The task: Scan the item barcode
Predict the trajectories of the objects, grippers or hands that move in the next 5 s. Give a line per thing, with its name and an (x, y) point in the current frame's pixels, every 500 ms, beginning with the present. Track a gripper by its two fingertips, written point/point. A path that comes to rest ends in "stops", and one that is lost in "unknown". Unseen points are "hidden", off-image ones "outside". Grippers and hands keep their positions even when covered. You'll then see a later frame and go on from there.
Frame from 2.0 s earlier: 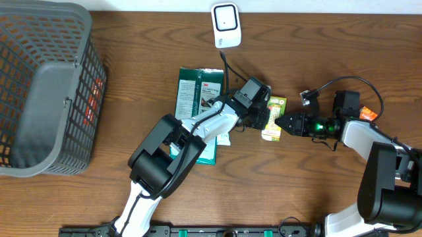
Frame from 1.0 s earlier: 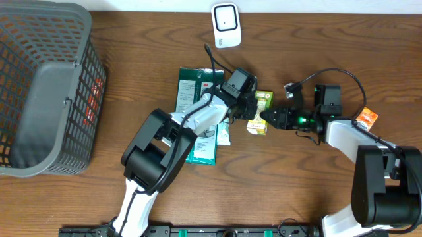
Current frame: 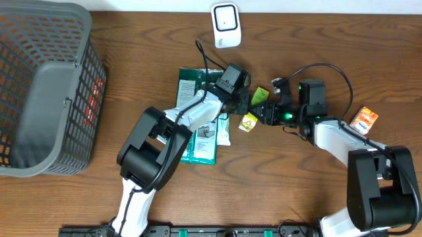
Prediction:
robot's left gripper: (242, 106)/(243, 106) (237, 90)/(238, 90) (163, 56)/(169, 55) (111, 73)/(134, 61) stops
robot's right gripper: (249, 109)/(255, 109) (237, 95)/(244, 95) (243, 98)/(267, 100) (249, 95)/(271, 100) (245, 102)/(264, 108) (244, 107)/(260, 111) (246, 107)/(262, 111) (246, 105)/(261, 109) (248, 107)/(259, 110) stops

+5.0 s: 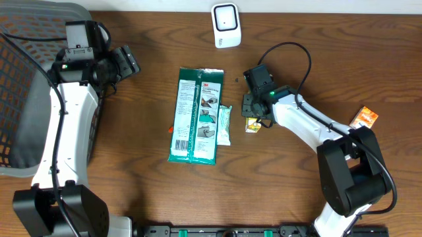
green and yellow drink carton: (254, 110) (258, 114) (260, 69) (253, 40) (239, 22) (233, 16) (231, 19) (241, 30) (313, 50) (343, 102) (350, 123)
robot's right gripper: (248, 108)/(258, 109) (252, 113)/(261, 112) (250, 72)/(258, 70) (254, 21)/(263, 21) (229, 16)/(236, 16) (227, 11)/(234, 11) (228, 18)/(234, 17) (239, 29)/(244, 29) (324, 42)/(331, 44) (336, 104)/(343, 105) (349, 122)/(355, 122)

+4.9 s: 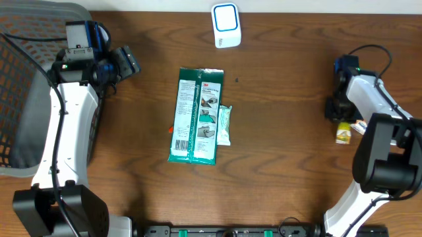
green and yellow drink carton: (345, 122) (372, 125) (367, 124) stops
small orange tissue pack: (364, 120) hidden hidden hidden (389, 126) stops
robot's left gripper: (111, 74)/(135, 61) (111, 74)/(135, 61) (111, 74)/(135, 61) (111, 74)/(135, 61) (111, 74)/(135, 61) (149, 102)/(151, 102) (162, 111)/(163, 110) (167, 116)/(168, 115) stops
robot's right gripper: (342, 122)/(348, 122) (368, 124)/(378, 124) (351, 118)/(383, 117) (297, 85)/(318, 94) (238, 93)/(256, 96) (211, 101)/(227, 102) (210, 107)/(224, 108) (204, 118)/(216, 119) (203, 118)/(213, 120) (206, 108)/(220, 110) (205, 99)/(221, 99)

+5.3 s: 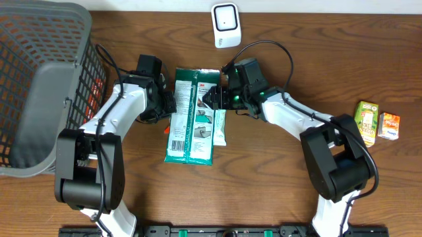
robot's left gripper: (167, 115)/(169, 114) (167, 115)/(169, 114) (167, 115)/(169, 114) (166, 115)/(169, 114) (166, 115)/(168, 115) (165, 120)/(168, 119) (160, 117)/(171, 115) (168, 114)/(181, 112) (170, 119)/(185, 118) (177, 121)/(183, 121) (181, 121)/(182, 121)
robot's right gripper: (203, 99)/(219, 100) (196, 99)/(207, 99) (196, 108)/(207, 109) (197, 108)/(206, 110) (200, 114)/(208, 118) (204, 109)/(204, 109) (207, 103)/(207, 103) (212, 105)/(212, 105) (212, 105)/(212, 105) (212, 105)/(212, 105) (207, 106)/(213, 107)

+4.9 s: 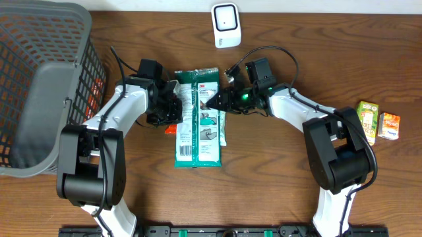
green 3M gloves package: (197, 118) (200, 115) (198, 113) (196, 108) (197, 104) (200, 98) (198, 103) (193, 104) (190, 99) stops
robot's left gripper: (180, 121)/(181, 121) (181, 117)/(181, 117) (182, 112)/(183, 112) (180, 106)/(181, 106) (182, 98)/(182, 98) (179, 101)/(184, 95) (191, 107)/(193, 105) (187, 110)/(188, 110) (184, 106)/(185, 105) stops
robot's right gripper: (207, 105)/(214, 107) (204, 106)/(212, 108) (204, 109)/(212, 111) (204, 110)/(212, 111) (205, 108)/(209, 109) (208, 94)/(208, 94) (204, 97)/(204, 97) (198, 103)/(201, 105) (213, 106)/(217, 109) (201, 111)/(202, 111) (197, 108)/(198, 108)

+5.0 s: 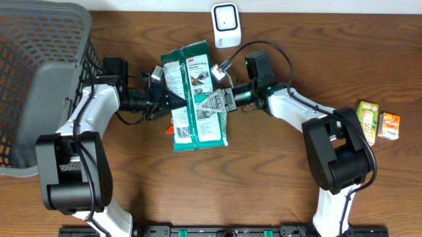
green 3M gloves package: (192, 96) (190, 99) (202, 97) (233, 91) (243, 56) (212, 66) (210, 53) (208, 40) (205, 17) (199, 11) (195, 15)
robot's left gripper: (185, 105)/(185, 104) (180, 109)/(186, 102) (164, 99)/(176, 93) (134, 96)/(151, 87) (119, 100)/(141, 88) stops
robot's right gripper: (197, 108)/(198, 108) (193, 111)/(193, 111) (200, 108)/(200, 108) (237, 107)/(237, 107) (242, 73)/(242, 73) (228, 71)/(228, 71) (230, 68)/(230, 68) (224, 39)/(224, 39) (218, 17)/(218, 17) (213, 10)/(213, 10) (210, 22)/(210, 22)

